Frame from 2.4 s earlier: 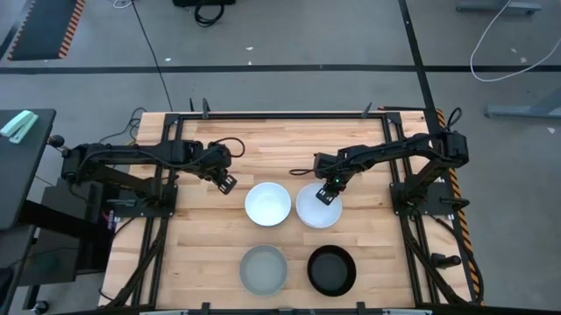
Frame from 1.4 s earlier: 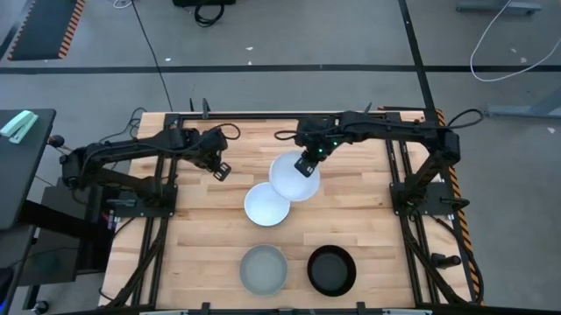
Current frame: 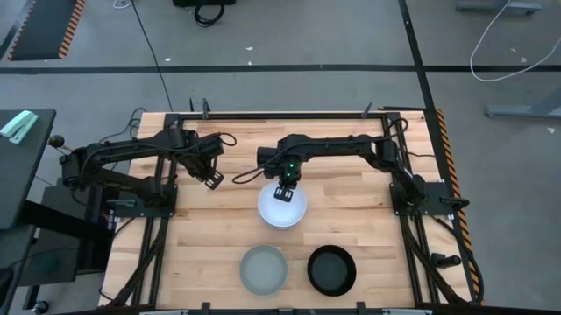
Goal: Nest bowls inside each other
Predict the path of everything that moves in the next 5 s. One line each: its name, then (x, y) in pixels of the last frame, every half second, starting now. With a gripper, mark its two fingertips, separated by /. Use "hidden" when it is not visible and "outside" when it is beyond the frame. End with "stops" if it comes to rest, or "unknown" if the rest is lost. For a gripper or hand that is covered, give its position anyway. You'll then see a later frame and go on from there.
robot's left gripper: (208, 177)/(208, 177) (209, 176)/(210, 176) (211, 175)/(211, 176) (211, 175)/(211, 175) (214, 174)/(214, 174) (213, 174)/(214, 174) (214, 173)/(214, 173) (221, 169)/(221, 170) (224, 168)/(225, 168) stops
robot's right gripper: (289, 188)/(289, 187) (290, 186)/(291, 185) (289, 190)/(292, 184) (294, 185)/(296, 179) (290, 170)/(292, 165) (286, 168)/(286, 168) (290, 169)/(290, 169) (297, 183)/(297, 183) (295, 184)/(295, 184) (297, 181)/(297, 181) (291, 179)/(291, 179)

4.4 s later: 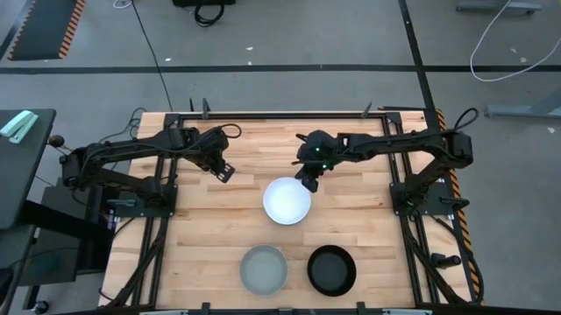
gray bowl: (263, 270) (263, 270) (263, 270) (263, 270) (263, 270) (263, 270) (264, 270) (264, 270) (263, 269) (257, 262) (250, 254)
robot's left gripper: (224, 168)/(225, 168) (224, 167)/(225, 167) (224, 182)/(225, 183) (234, 220)/(235, 220) (238, 246)/(240, 247) (246, 254)/(247, 255) (244, 252)/(245, 253) (251, 256)/(253, 257) (248, 253)/(250, 254) (240, 247)/(242, 248) (239, 237)/(241, 238)
robot's right gripper: (296, 178)/(296, 178) (293, 179)/(293, 179) (311, 195)/(311, 195) (331, 204)/(332, 203) (339, 213)/(339, 212) (343, 216)/(343, 215) stops

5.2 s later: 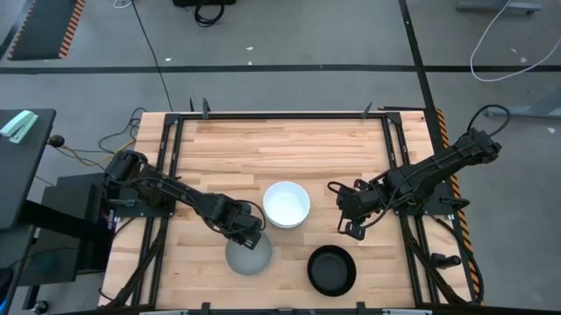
gray bowl: (248, 252) (248, 252) (248, 252) (249, 252) (252, 251) (254, 250) (258, 243) (270, 203) (278, 191) (280, 199) (281, 206)
robot's left gripper: (240, 237)/(242, 238) (234, 232)/(236, 233) (233, 231)/(237, 234) (238, 233)/(242, 236) (240, 235)/(243, 237) (241, 235)/(241, 236) (241, 235)/(241, 235) (258, 193)/(258, 193) (266, 181)/(266, 181) (265, 186)/(265, 186) (266, 192)/(266, 192)

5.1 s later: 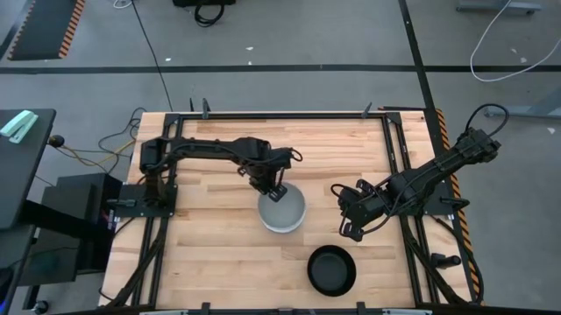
pale lavender bowl: (282, 209) (287, 215) (290, 217) stops
white bowl: (282, 211) (287, 217) (290, 219) stops
gray bowl: (281, 207) (284, 204) (288, 210) (293, 217) stops
robot's left gripper: (266, 194)/(266, 194) (272, 188)/(273, 189) (271, 194)/(274, 197) (277, 193)/(279, 196) (279, 180)/(282, 182) (279, 173)/(282, 175) (279, 176)/(282, 178) (277, 194)/(278, 195) (275, 207)/(276, 208) (274, 213)/(275, 214) (274, 214)/(275, 215)
robot's right gripper: (342, 215)/(342, 214) (342, 215)/(342, 214) (342, 216)/(343, 215) (341, 222)/(342, 221) (316, 216)/(316, 216) (308, 224)/(308, 224) (306, 213)/(306, 213) (310, 199)/(310, 199) stops

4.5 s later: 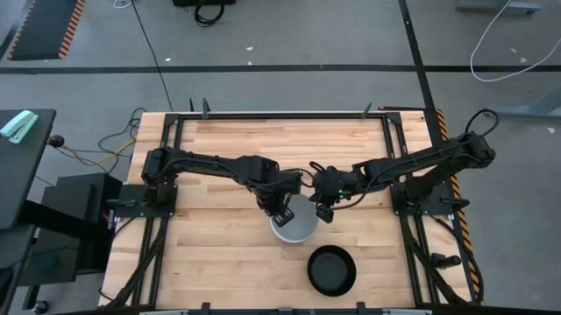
robot's left gripper: (274, 213)/(275, 214) (274, 214)/(275, 215) (274, 214)/(275, 215) (272, 216)/(272, 217) (283, 201)/(283, 202) (284, 181)/(285, 182) (284, 180)/(285, 181) (284, 175)/(285, 176) (279, 154)/(280, 155) (263, 155)/(263, 155) (258, 161)/(259, 162)
robot's right gripper: (310, 199)/(310, 199) (310, 200)/(310, 200) (310, 200)/(310, 200) (310, 202)/(310, 202) (311, 207)/(311, 206) (314, 212)/(314, 212) (314, 212)/(314, 212) (313, 211)/(313, 211) (339, 233)/(340, 232) (354, 248)/(355, 246) (352, 246)/(354, 242)

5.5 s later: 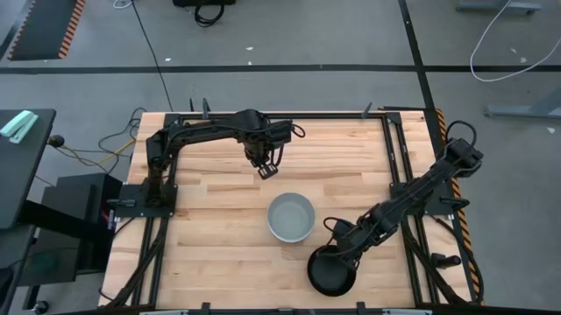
pale lavender bowl: (291, 219) (291, 219) (291, 219) (291, 219) (291, 219) (291, 219) (291, 219) (293, 219) (298, 220) (299, 225) (299, 227)
white bowl: (291, 220) (291, 220) (291, 220) (291, 220) (291, 220) (291, 220) (291, 220) (293, 219) (298, 221) (299, 226) (299, 228)
gray bowl: (291, 217) (291, 217) (291, 217) (291, 217) (291, 217) (291, 217) (291, 217) (293, 217) (298, 218) (299, 224) (299, 226)
black bowl: (331, 270) (331, 270) (331, 270) (333, 269) (334, 258) (320, 243) (304, 226) (292, 213) (299, 215) (300, 221) (300, 223)
robot's left gripper: (258, 162)/(259, 163) (258, 162)/(259, 162) (259, 162)/(259, 163) (259, 165)/(260, 166) (260, 163)/(260, 164) (262, 163)/(262, 164) (261, 147)/(261, 148) (252, 141)/(253, 142) (252, 144)/(252, 144) stops
robot's right gripper: (348, 255)/(350, 250) (345, 256)/(347, 252) (343, 254)/(345, 250) (343, 250)/(343, 250) (343, 240)/(344, 240) (327, 194)/(327, 194) (307, 189)/(307, 189) (296, 191)/(296, 191) (303, 193)/(303, 193) (302, 200)/(302, 200) (302, 203)/(302, 201)

